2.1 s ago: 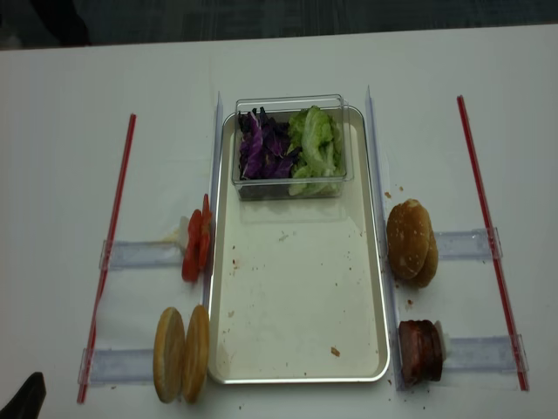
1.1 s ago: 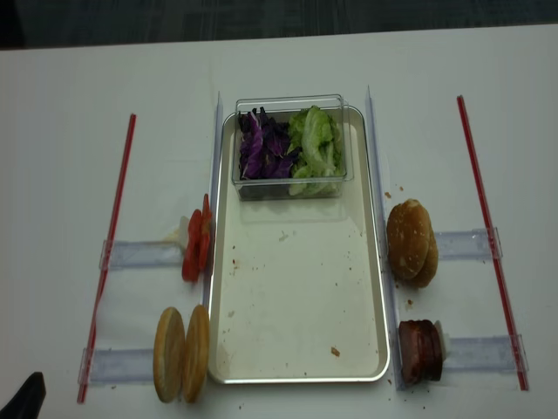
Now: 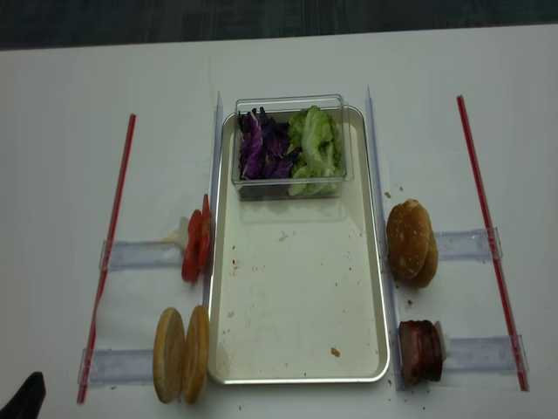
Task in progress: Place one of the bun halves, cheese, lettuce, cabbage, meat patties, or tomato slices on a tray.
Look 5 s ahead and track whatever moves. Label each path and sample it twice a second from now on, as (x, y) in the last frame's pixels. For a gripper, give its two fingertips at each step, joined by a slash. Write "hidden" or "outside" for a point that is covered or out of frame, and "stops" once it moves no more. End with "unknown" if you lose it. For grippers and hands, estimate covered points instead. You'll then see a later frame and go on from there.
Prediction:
black robot gripper: (42, 375)/(36, 374) (41, 381)/(35, 380) (46, 376)/(40, 375) (48, 374)/(37, 373) (49, 372)/(32, 373) (50, 370)/(27, 372) (60, 367)/(30, 369) (73, 367)/(37, 368) (88, 372)/(51, 374) (122, 366)/(87, 369) (173, 342)/(142, 349)

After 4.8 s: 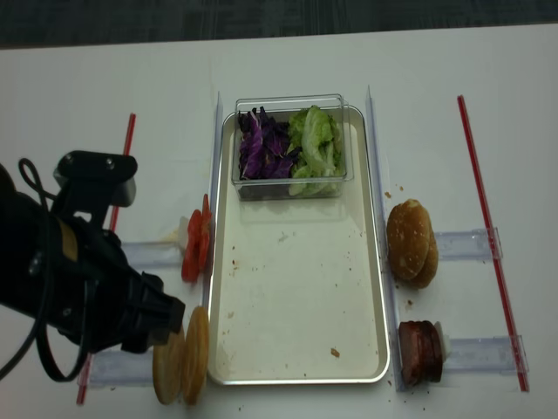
plain bun half: (196, 354) (196, 354) (196, 354) (196, 354) (196, 355) (195, 356) (192, 357) (188, 358) (184, 359) stops
black robot gripper: (164, 344)/(133, 349) (190, 337)/(162, 347) (197, 333)/(170, 344) (212, 342)/(186, 347) (217, 349)/(186, 351) (212, 355)/(184, 354) (206, 357)/(180, 355) (199, 357)/(177, 355) (192, 357)/(175, 355) stops

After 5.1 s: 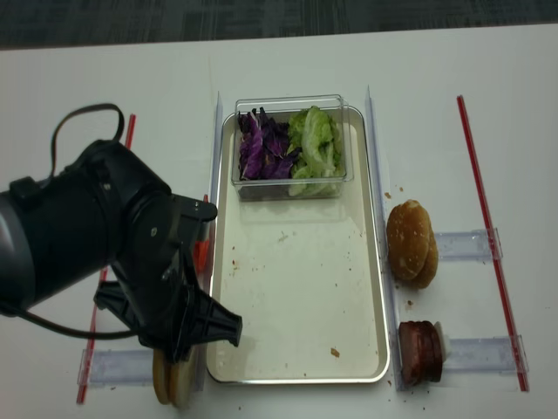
plain bun half: (181, 359) (181, 357) (186, 333) (190, 315) (194, 297) (220, 284) (248, 279) (277, 273) (292, 274) (293, 287) (293, 297)
black robot gripper: (189, 359)/(173, 357) (189, 357)/(173, 355) (190, 333)/(174, 332) (191, 315)/(176, 314) (192, 297)/(177, 296) (217, 286)/(201, 287) (242, 279)/(227, 283) (268, 269)/(254, 276) (281, 270)/(268, 277) (282, 284)/(268, 291) (282, 294)/(268, 301)

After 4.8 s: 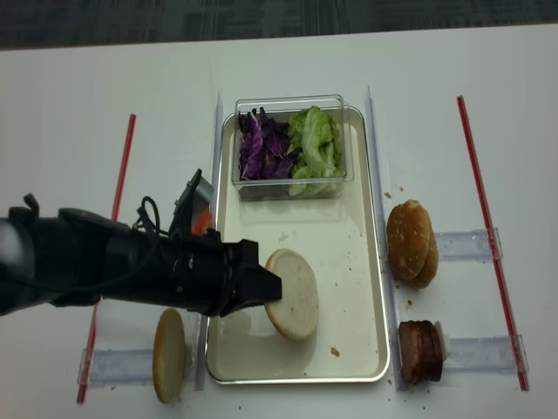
plain bun half: (291, 294) (296, 304) (294, 306) (292, 308) (290, 309) (289, 311) (288, 313) stops
black robot gripper: (281, 291)/(267, 298) (285, 299)/(271, 306) (286, 300)/(271, 308) (287, 297)/(268, 309) (286, 296)/(264, 313) (282, 301)/(261, 316) (278, 299)/(256, 311) (266, 292)/(242, 299) (239, 280)/(210, 279) (203, 266)/(172, 263) (176, 255)/(146, 247)

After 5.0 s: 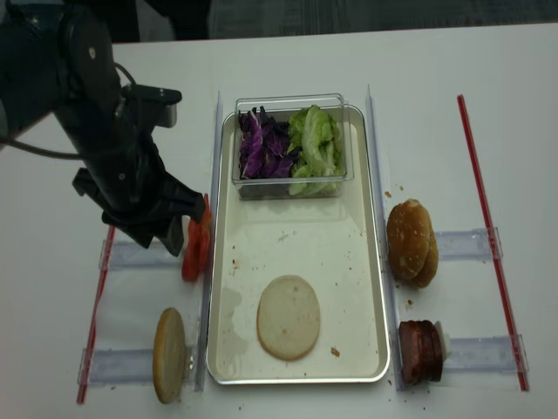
black robot gripper: (176, 255)/(146, 247) (149, 247)/(119, 241) (120, 238)/(90, 233) (96, 257)/(65, 252) (85, 309)/(53, 305) (78, 357)/(45, 354) (75, 403)/(45, 404) (61, 417)/(29, 417) (49, 417)/(19, 416) (40, 401)/(18, 401) (30, 385)/(18, 385)

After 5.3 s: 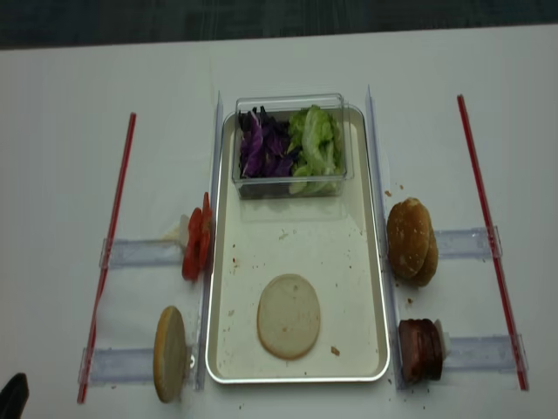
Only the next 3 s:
black robot gripper: (24, 375)/(17, 375) (25, 375)/(18, 375) (33, 376)/(26, 376) stops

